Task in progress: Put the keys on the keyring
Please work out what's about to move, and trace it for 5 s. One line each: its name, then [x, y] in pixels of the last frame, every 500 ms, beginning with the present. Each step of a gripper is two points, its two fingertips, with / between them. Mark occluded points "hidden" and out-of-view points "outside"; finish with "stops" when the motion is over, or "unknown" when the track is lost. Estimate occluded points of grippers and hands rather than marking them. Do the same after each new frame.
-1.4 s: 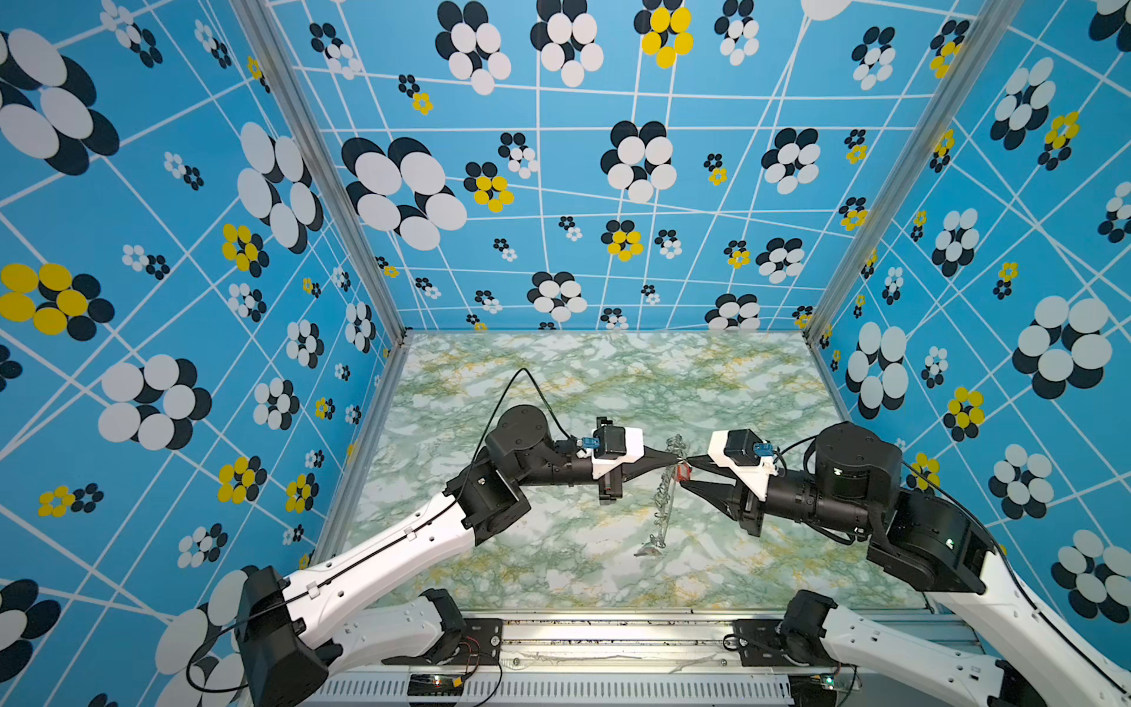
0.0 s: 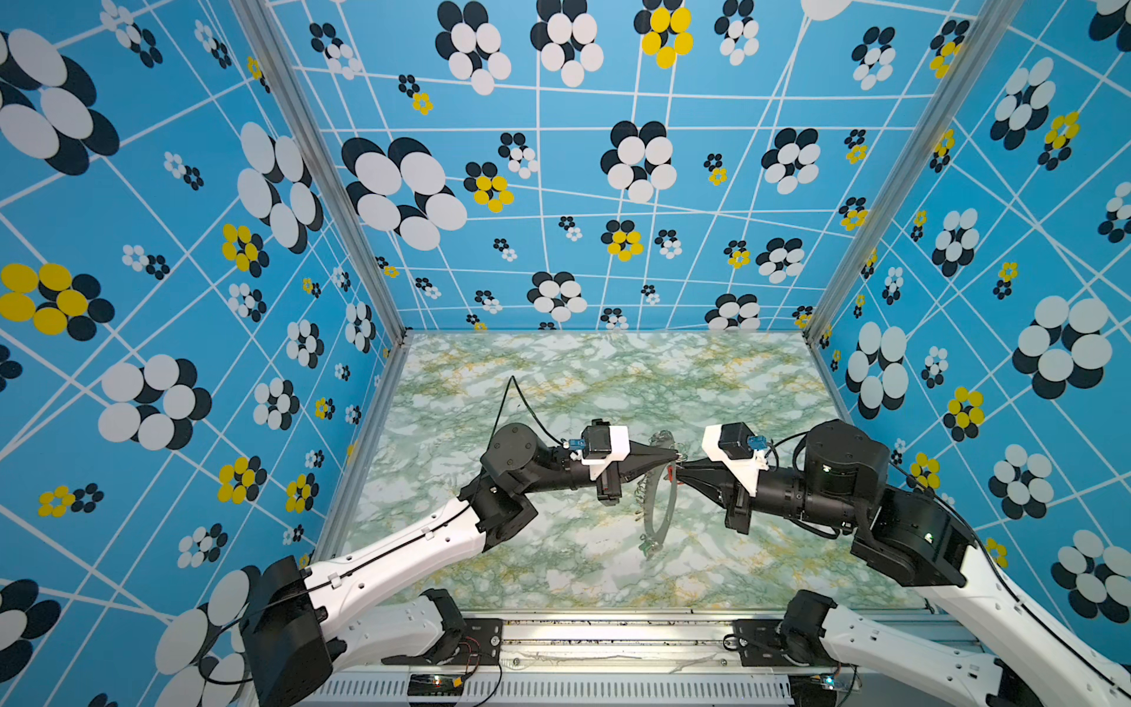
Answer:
robot's right gripper: [672, 473]/[672, 471] [662, 465]/[662, 464] [674, 478]/[679, 459] [675, 472]/[686, 445] [680, 465]/[687, 447] [681, 459]/[681, 458] [670, 465]/[670, 464] [681, 486]/[685, 464] [690, 471]/[694, 458] [684, 466]/[688, 453] [679, 462]/[679, 462]

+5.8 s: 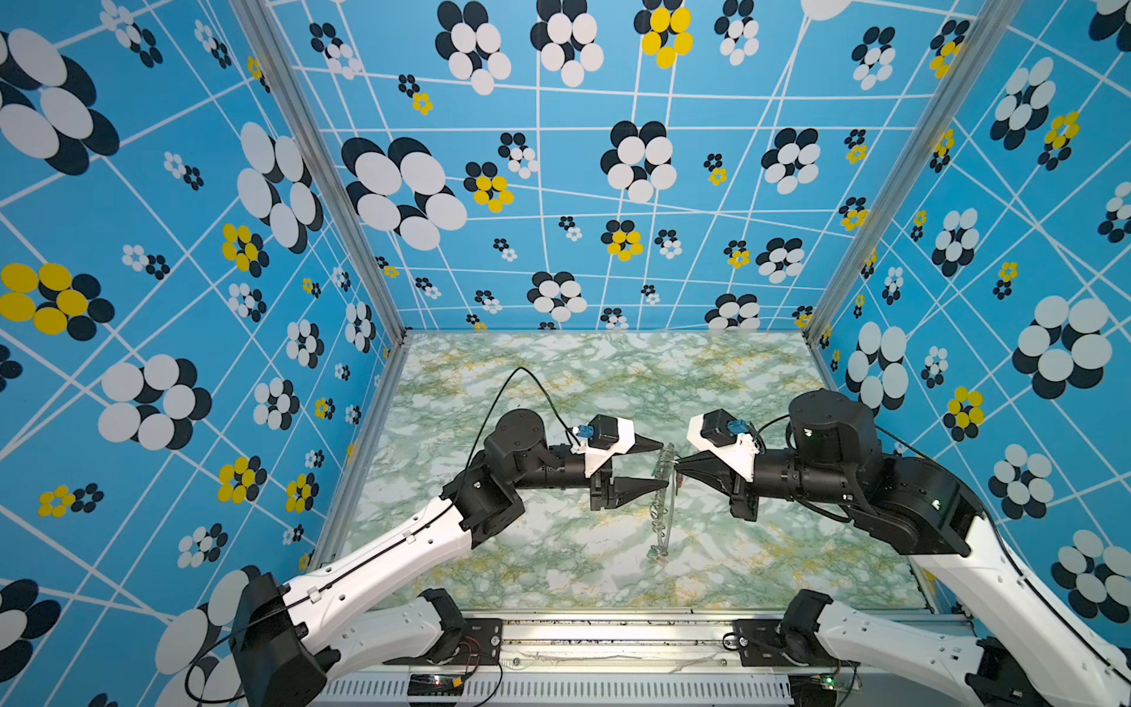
robot's left gripper: [662, 447]/[667, 482] [663, 459]/[665, 474] [669, 467]/[669, 468] [670, 465]/[670, 466] [661, 452]/[661, 453] [661, 451]/[661, 452] [662, 456]/[662, 457] [662, 455]/[662, 456] stops
robot's right gripper: [677, 467]/[677, 466] [671, 471]/[671, 470] [673, 471]/[673, 471] [674, 473]/[676, 466] [688, 478]/[695, 453] [685, 468]/[691, 452] [674, 467]/[675, 461] [673, 463]/[673, 463] [667, 473]/[667, 473] [677, 472]/[680, 458] [666, 467]/[669, 454]

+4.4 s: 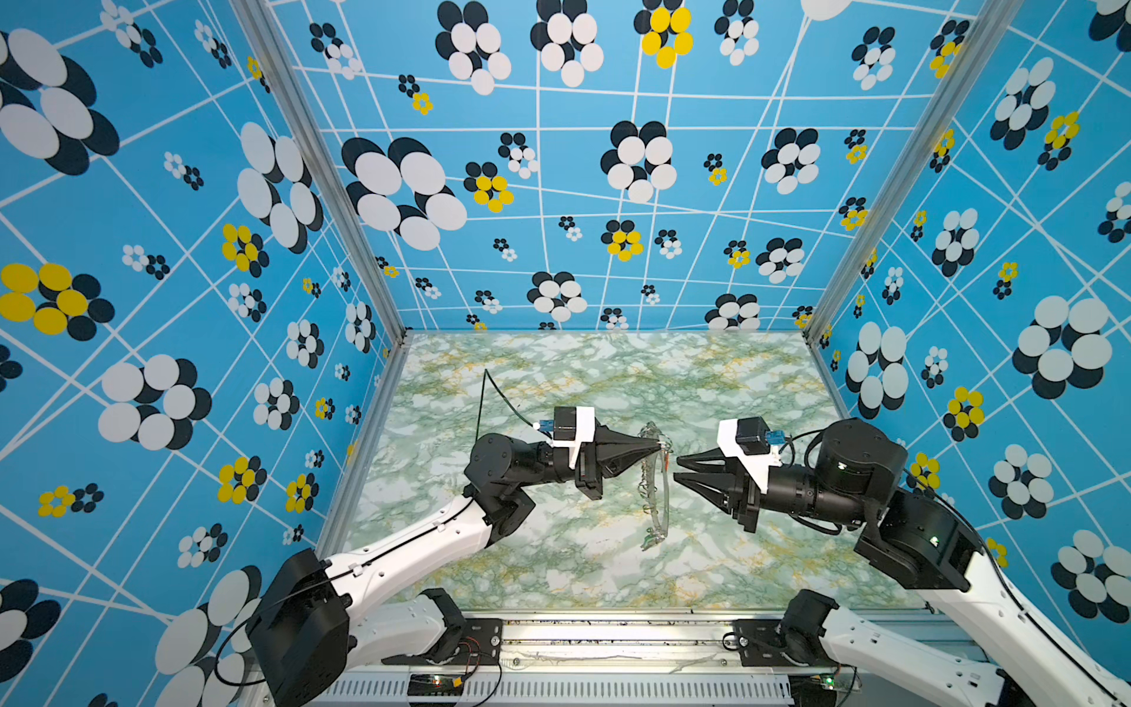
large metal keyring plate: [656, 483] [656, 485] [655, 485] [645, 484] [631, 481] [635, 476] [659, 481] [657, 489] [648, 491] [655, 493] [660, 491]
robot's right gripper: [674, 476]/[677, 462] [666, 468]/[669, 454] [668, 461]/[671, 449] [666, 456]/[666, 455] [648, 457]/[648, 456] [660, 488]/[664, 466] [673, 465]/[675, 456] stops

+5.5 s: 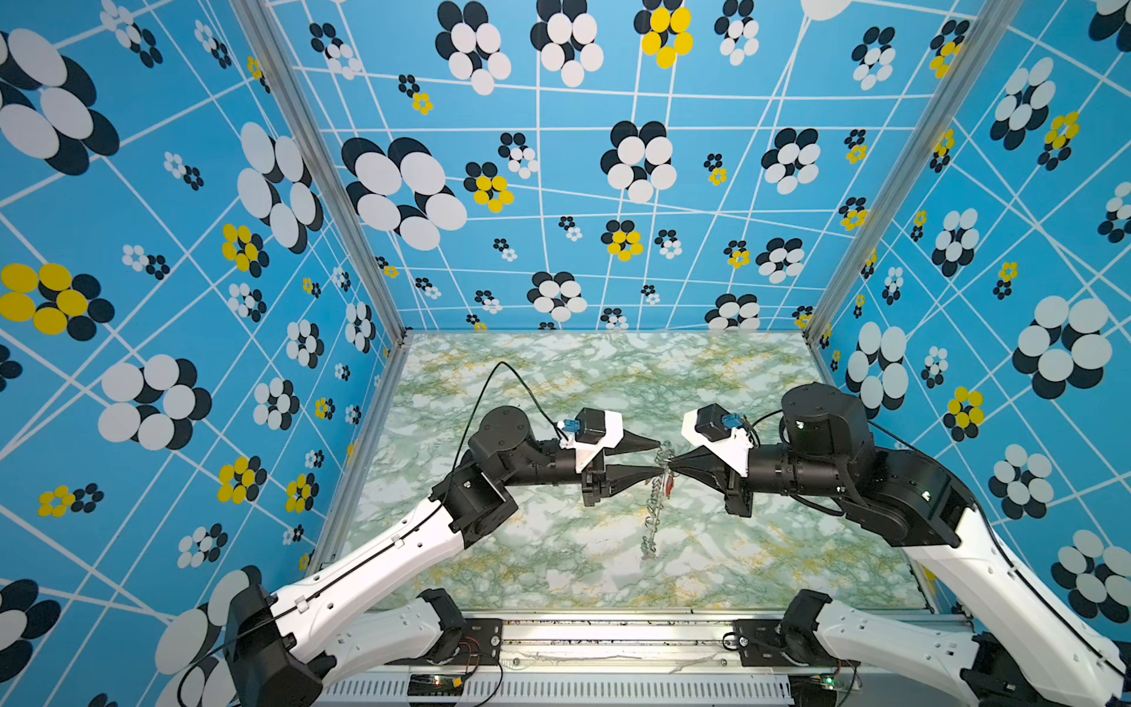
key with red tag: [668, 481] [666, 483] [670, 483] [666, 475] [670, 472] [654, 463] [656, 457] [657, 451] [672, 451] [674, 450] [653, 450]
robot's left gripper: [659, 446]/[662, 470] [661, 451]/[664, 466] [667, 463]/[668, 465] [664, 457]/[665, 458] [666, 449]/[666, 450] [661, 446]/[661, 447] [657, 436]/[657, 437] [656, 435]/[657, 436] [650, 440]/[650, 441] [635, 412]/[652, 460] [580, 423]/[615, 466]
robot's right gripper: [671, 465]/[671, 465] [670, 468]/[670, 468] [671, 468]/[671, 467] [687, 470]/[691, 454] [667, 468]/[671, 455] [659, 460]/[659, 459] [660, 465]/[663, 454] [656, 457]/[658, 451] [674, 452]/[674, 451] [686, 454]/[687, 453] [659, 454]/[660, 453]

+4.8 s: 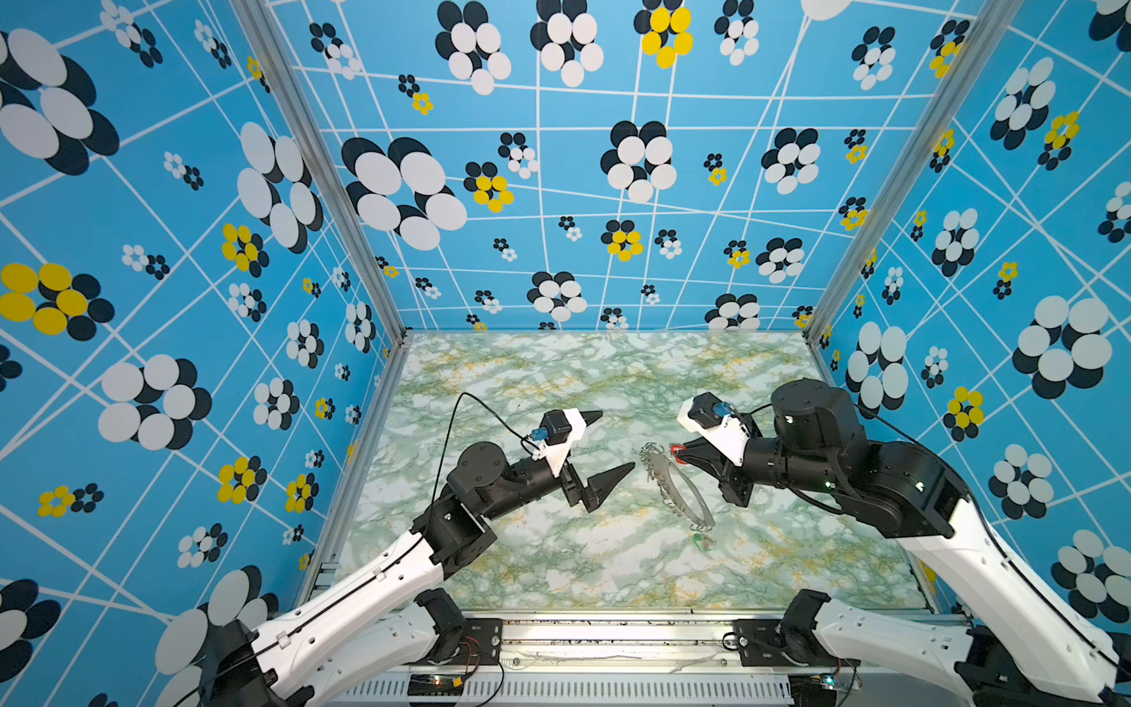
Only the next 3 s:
large metal keyring plate: [677, 486] [624, 478] [633, 473] [653, 473] stops
key with red tag: [675, 449] [637, 449] [648, 444] [674, 446] [682, 460] stops
robot's left gripper: [603, 414]/[633, 463] [547, 430]/[588, 467] [536, 434]/[580, 465] [525, 430]/[571, 454] [490, 428]/[538, 441] [468, 422]/[515, 428] [464, 425]/[507, 433]
robot's right gripper: [679, 453]/[679, 452] [625, 461]/[625, 460] [649, 441]/[650, 440] [677, 442]/[685, 441] [705, 438]/[740, 435] [728, 430]/[771, 430] [733, 425]/[777, 426]

